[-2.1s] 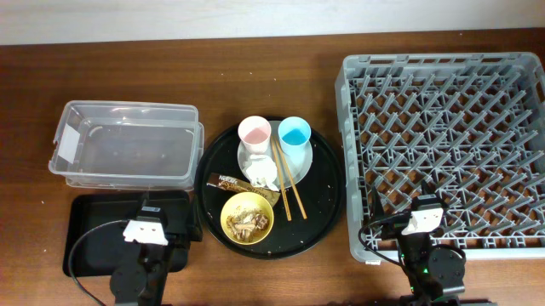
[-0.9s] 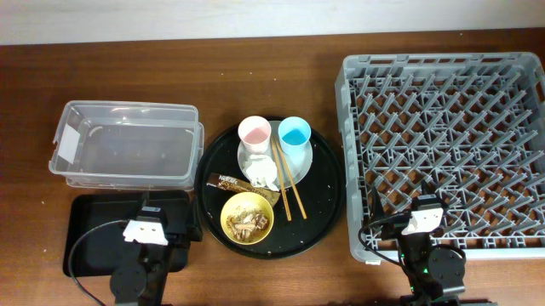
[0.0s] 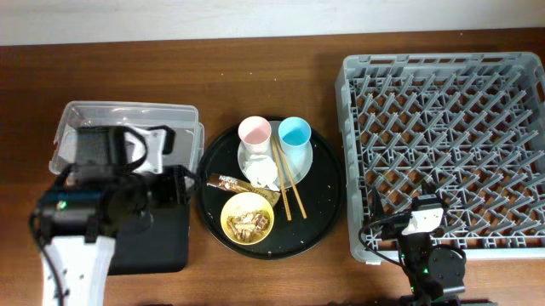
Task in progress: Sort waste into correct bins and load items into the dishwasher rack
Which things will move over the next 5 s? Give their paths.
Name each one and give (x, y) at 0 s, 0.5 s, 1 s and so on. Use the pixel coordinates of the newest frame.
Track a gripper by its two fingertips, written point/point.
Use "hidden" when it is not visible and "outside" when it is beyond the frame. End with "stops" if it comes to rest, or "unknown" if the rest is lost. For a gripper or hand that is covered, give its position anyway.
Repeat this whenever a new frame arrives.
yellow bowl: (247, 218) (247, 218) (246, 216) (245, 214) (228, 213) (188, 214) (147, 218) (119, 218) (118, 216) (134, 213) (198, 198)
food scraps: (247, 224) (247, 224) (247, 223) (245, 221) (244, 220) hidden (129, 249) (126, 248) stops
robot's left gripper: (182, 178)/(202, 176) (261, 211)/(271, 212) (269, 213)/(280, 214) (272, 216)/(275, 216) (271, 212)/(271, 212) (190, 204)/(190, 204) (136, 202)/(136, 202) (111, 205)/(111, 205) (107, 202)/(107, 202) (122, 204)/(122, 204) (193, 178)/(193, 178)

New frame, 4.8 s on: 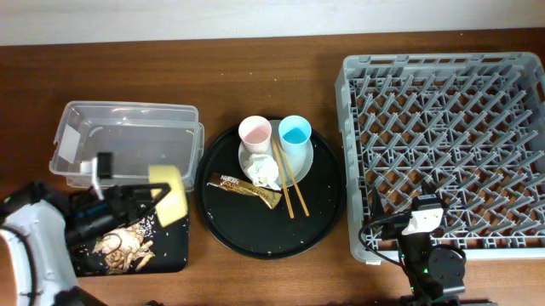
yellow bowl: (169, 195) (241, 202) (274, 218) (276, 221) (277, 223) stops
brown and gold coffee wrapper: (245, 189) (245, 189) (245, 190) (245, 191) (245, 192) (245, 192) (237, 199) (155, 154) (139, 164) stops
robot's left gripper: (164, 186)/(164, 186) (260, 194)/(260, 194) (292, 223)/(292, 223) (297, 228)/(310, 231) (232, 174)/(253, 176) (230, 194)/(246, 211) (236, 209)/(236, 209) (182, 154)/(183, 154) (124, 144)/(142, 121) (232, 156)/(258, 151) (248, 171)/(273, 168)

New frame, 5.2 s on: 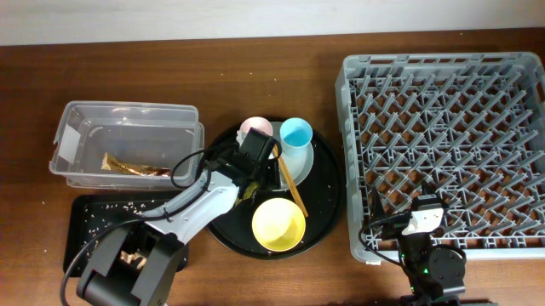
yellow bowl: (278, 224) (278, 224) (278, 224) (278, 224) (278, 224) (278, 224) (274, 222) (270, 218) (303, 196) (394, 146) (477, 100)
robot's left gripper: (252, 175)/(276, 173) (257, 164)/(257, 164) (156, 155)/(157, 155) (135, 154)/(173, 133) stops
robot's right gripper: (375, 188)/(420, 182) (375, 188)/(420, 182) (375, 188)/(420, 182) (375, 188)/(420, 182) (368, 190)/(410, 182) (335, 192)/(355, 186) (298, 231)/(309, 227) (296, 223)/(299, 222) (324, 139)/(324, 139) outside (453, 91)/(470, 87)

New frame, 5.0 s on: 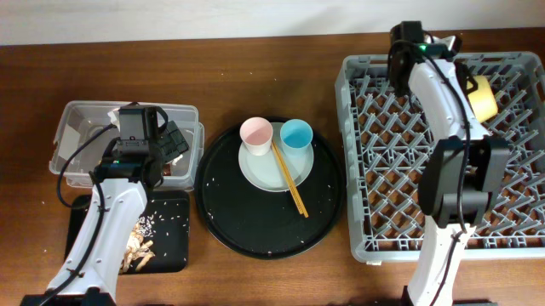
wooden chopstick: (290, 178) (290, 178) (290, 178) (290, 178) (290, 178) (290, 178) (290, 178) (297, 173) (334, 147) (371, 122) (366, 179)
robot's right gripper: (457, 90)/(474, 87) (330, 144)/(349, 141) (308, 215)/(322, 210) (303, 221)/(318, 217) (300, 217)/(315, 212) (302, 219)/(317, 215) (307, 212)/(322, 208) (299, 206)/(307, 203) (304, 204)/(304, 204) (366, 158)/(367, 158) (365, 172)/(376, 172)

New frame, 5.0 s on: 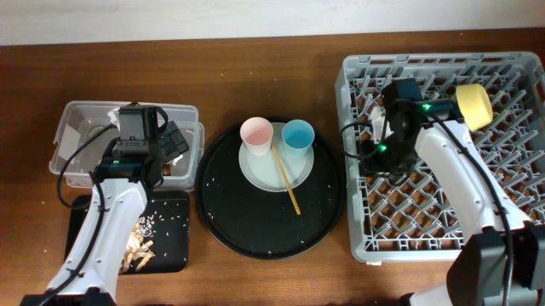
wooden chopstick: (285, 177) (285, 177) (285, 168) (299, 135) (362, 141) stops
pink cup: (256, 135) (256, 135) (255, 139) (251, 153) (251, 153) (251, 153) (251, 153) hidden hidden hidden hidden
robot's right gripper: (361, 173)/(372, 173) (281, 209)/(299, 199) (291, 209)/(295, 207) (332, 155)/(333, 155) (359, 165)/(383, 162) (311, 167)/(336, 158) (231, 169)/(246, 153) (231, 171)/(241, 157) (236, 172)/(240, 166) (242, 172)/(244, 169) (251, 153)/(251, 153)

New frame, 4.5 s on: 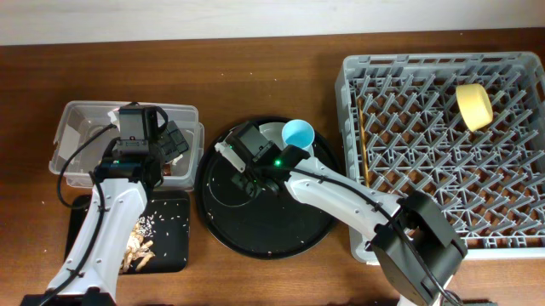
pink cup: hidden hidden (361, 111) (372, 119) (392, 123) (396, 139) (396, 139) (397, 142) (399, 144) stops
robot's right gripper: (242, 172)/(244, 169) (251, 153)/(251, 153) (378, 104)/(378, 104) (392, 113)/(392, 113) (400, 137)/(401, 138) (392, 123)/(395, 123) (395, 125)/(396, 125) (405, 137)/(410, 138) (349, 150)/(361, 147) (354, 158)/(356, 157) (290, 131)/(304, 124)

